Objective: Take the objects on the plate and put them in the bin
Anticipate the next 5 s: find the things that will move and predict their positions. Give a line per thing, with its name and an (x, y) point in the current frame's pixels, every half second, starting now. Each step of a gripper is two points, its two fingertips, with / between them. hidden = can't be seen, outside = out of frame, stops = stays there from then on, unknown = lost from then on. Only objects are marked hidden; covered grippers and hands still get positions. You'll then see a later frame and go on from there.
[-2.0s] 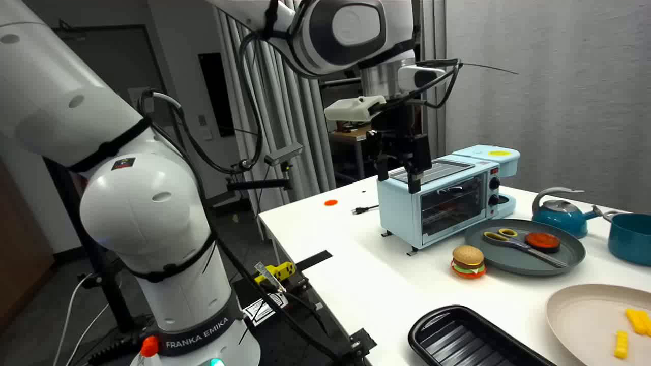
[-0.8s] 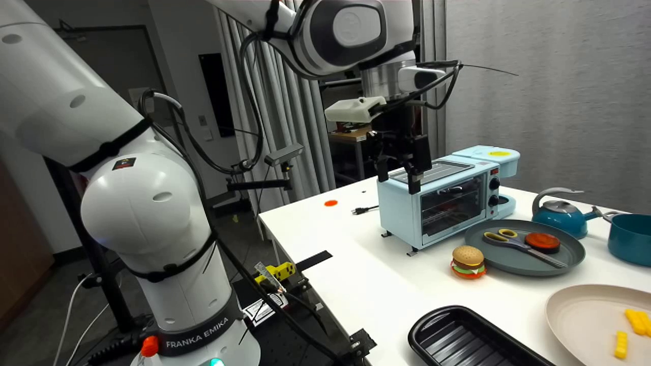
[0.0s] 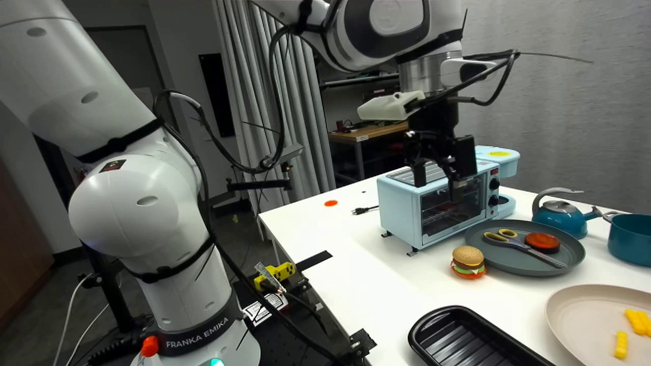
gripper: (455, 199)/(422, 187) (537, 210)/(493, 195) (553, 214)/(507, 199) (552, 217)/(507, 201) (599, 240)/(543, 220) (638, 277)/(568, 247) outside/(590, 263) outside/(587, 265) outside/(608, 294) outside/(607, 308) outside/(610, 312)

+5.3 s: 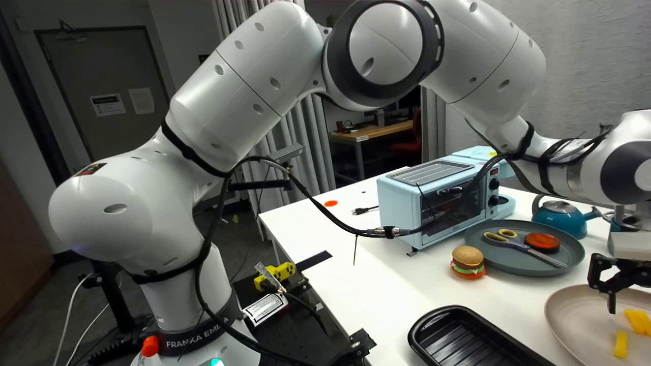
gripper: outside/(615, 313) outside/(612, 315) outside/(617, 316) outside/(636, 319) outside outside outside outside outside outside outside

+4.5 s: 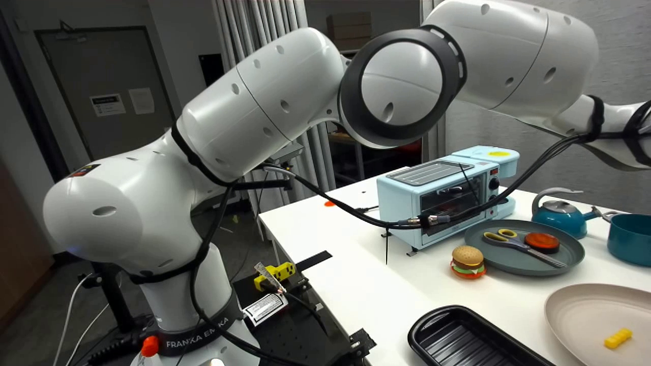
yellow crinkle-cut toy fry: (617, 339) (617, 339) (617, 339) (617, 339) (617, 339) (617, 339) (617, 339) (617, 339) (627, 340) (650, 345) hidden
gripper: outside outside outside outside/(635, 287) outside/(597, 312) outside/(579, 316) outside/(582, 324) outside/(593, 331) (641, 348)/(619, 340) outside outside

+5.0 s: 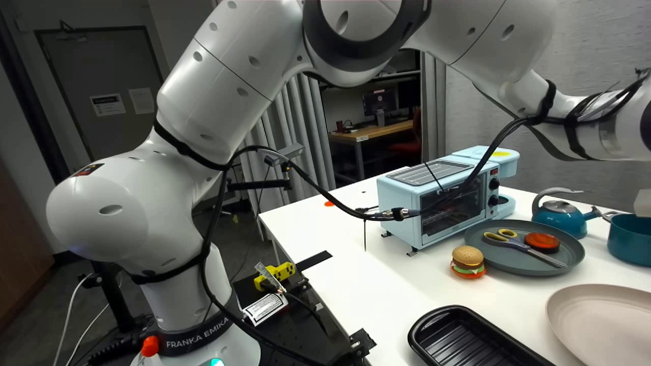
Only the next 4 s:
gripper: outside outside outside outside outside outside outside outside/(650, 231) outside/(649, 232)

